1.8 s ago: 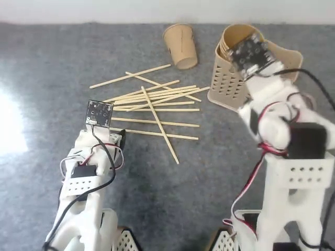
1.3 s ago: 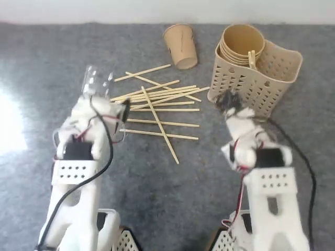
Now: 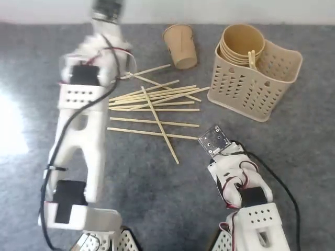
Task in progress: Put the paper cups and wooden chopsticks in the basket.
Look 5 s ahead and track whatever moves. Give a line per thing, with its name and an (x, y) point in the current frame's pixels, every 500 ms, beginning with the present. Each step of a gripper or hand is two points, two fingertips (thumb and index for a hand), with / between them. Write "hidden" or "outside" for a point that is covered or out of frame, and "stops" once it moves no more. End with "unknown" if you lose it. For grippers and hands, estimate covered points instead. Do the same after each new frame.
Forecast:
left gripper: (114, 48)/(128, 51) (122, 39)/(131, 42) (131, 43)/(138, 45) (136, 58)/(143, 60) (124, 57)/(132, 59) (92, 49)/(103, 49) (65, 36)/(77, 34) (63, 69)/(77, 67) (80, 128)/(92, 127) (84, 138)/(93, 137) (89, 141)/(96, 141)
right gripper: (224, 147)/(230, 143) (224, 146)/(231, 142) (224, 145)/(231, 141) (224, 144)/(231, 140) (226, 132)/(233, 128) (219, 106)/(226, 102) (192, 79)/(200, 74) (186, 62)/(194, 56) (186, 62)/(195, 57) (178, 77)/(186, 69) (180, 77)/(187, 69)
hand on the left: outside (152, 234)/(129, 201) (155, 241)/(141, 212) (142, 248)/(134, 227) outside outside outside outside outside outside outside

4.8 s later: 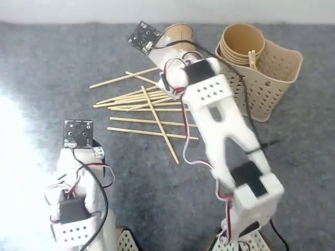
beige perforated basket: (254, 79) (254, 79) (254, 79) (255, 79) (255, 80) (255, 81) (255, 81) (257, 80) (271, 77) (285, 77) (289, 77)
stack of paper cups: (242, 47) (242, 48) (242, 48) hidden hidden (244, 50) (244, 50) (246, 49) (266, 45) (284, 42) (287, 42)
left gripper: (87, 140)/(94, 140) (91, 142)/(99, 142) (96, 144)/(103, 144) stops
right gripper: (173, 85)/(180, 76) (190, 66)/(197, 59) (207, 47)/(214, 41) (218, 42)/(226, 37) (225, 46)/(233, 41) (254, 59)/(263, 53) (263, 79)/(275, 65) (258, 85)/(271, 67) (270, 80)/(281, 64) (279, 70)/(292, 56) (267, 64)/(279, 52)

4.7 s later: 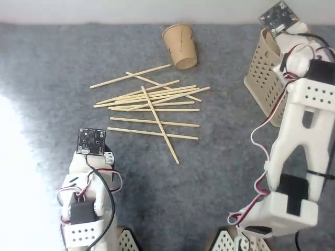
left gripper: (97, 145)/(105, 145) (97, 145)/(105, 145) (97, 145)/(105, 145) (97, 145)/(105, 145) (98, 145)/(106, 145) (100, 144)/(107, 145) (100, 144)/(108, 145) (100, 144)/(108, 145) (100, 144)/(108, 145) (100, 144)/(108, 145) (100, 139)/(110, 140)
right gripper: (281, 66)/(294, 52) (257, 63)/(269, 52) (234, 61)/(244, 52) (210, 59)/(219, 51) (208, 61)/(215, 55) (205, 63)/(212, 60) (199, 70)/(204, 66) (200, 81)/(204, 79) (216, 94)/(220, 92) (238, 106)/(242, 104) (249, 121)/(253, 120)

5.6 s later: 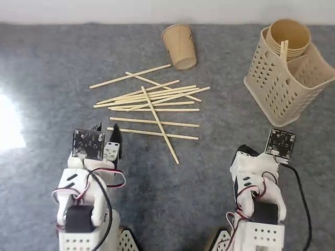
wooden chopstick: (130, 76) (130, 76) (130, 76) (130, 76) (130, 76) (130, 76) (130, 76) (130, 78) (130, 85) (130, 89) (131, 89)
wooden chopstick: (163, 87) (163, 87) (163, 87) (163, 87) (163, 87) (163, 87) (163, 87) (163, 88) (160, 95) (153, 107) (149, 116)
wooden chopstick: (160, 125) (160, 125) (160, 125) (160, 125) (160, 125) (160, 125) (160, 125) (160, 125) (160, 125) (154, 129) (150, 131)
wooden chopstick: (169, 99) (169, 99) (169, 99) (169, 99) (169, 99) (169, 99) (169, 99) (169, 99) (169, 101) (170, 106) (170, 109)
wooden chopstick: (138, 92) (138, 92) (138, 92) (138, 92) (138, 92) (138, 92) (138, 92) (138, 93) (137, 96) (136, 101) (135, 102)
wooden chopstick: (154, 93) (154, 93) (154, 93) (154, 93) (154, 93) (154, 93) (154, 93) (154, 94) (154, 96) (155, 101) (155, 102)
wooden chopstick: (157, 96) (157, 96) (157, 96) (157, 96) (157, 96) (157, 96) (157, 96) (157, 96) (157, 99) (157, 103) (157, 106)
left gripper: (100, 122)/(116, 124) (105, 103)/(123, 109) (110, 84)/(130, 93) (109, 77)/(122, 89) (119, 46)/(138, 52) (132, 43)/(153, 44) (135, 58)/(156, 61) (137, 68)/(158, 74) (136, 76)/(155, 87) (133, 83)/(150, 97) (119, 77)/(134, 90)
hand on the left: outside outside outside outside (137, 242)/(111, 228) (154, 238)/(139, 219) (154, 247)/(135, 232) (156, 250)/(139, 237) outside outside outside

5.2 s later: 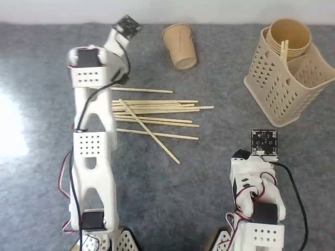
wooden chopstick: (150, 131) (150, 131) (150, 131) (150, 130) (153, 132) (159, 135) stops
left gripper: (111, 72)/(125, 84) (120, 84)/(128, 104) (129, 97)/(131, 124) (130, 100)/(134, 125) (131, 107)/(133, 124) (129, 109)/(129, 123) (110, 109)/(115, 122) (92, 117)/(104, 126) (88, 136)/(102, 141) (89, 152)/(101, 154) (88, 157)/(98, 158)
right gripper: (237, 152)/(241, 150) (237, 152)/(241, 150) (237, 152)/(241, 150) (237, 152)/(241, 150) (237, 152)/(241, 150) (237, 152)/(241, 150) (239, 145)/(244, 143) (248, 139)/(256, 138) (253, 128)/(263, 125) (228, 120)/(240, 111) (176, 124)/(188, 110)

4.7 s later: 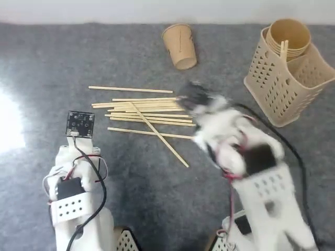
wooden chopstick: (149, 118) (149, 118) (149, 118) (148, 118) (149, 120) (149, 116) (142, 91) (189, 51) hidden hidden hidden
wooden chopstick: (159, 135) (159, 135) (159, 135) (155, 141) (153, 143) stops
wooden chopstick: (155, 115) (155, 115) (155, 115) (156, 116) (156, 119) (155, 117) (148, 95) (196, 55) hidden hidden hidden
right gripper: (205, 121)/(220, 109) (156, 125)/(167, 111) (149, 124)/(158, 111) (147, 126)/(156, 113) (148, 126)/(154, 115) (149, 120)/(152, 114) (147, 97)/(150, 91) (188, 56)/(193, 51) (278, 24)/(285, 20) (320, 22)/(327, 19) (316, 32)/(322, 29)

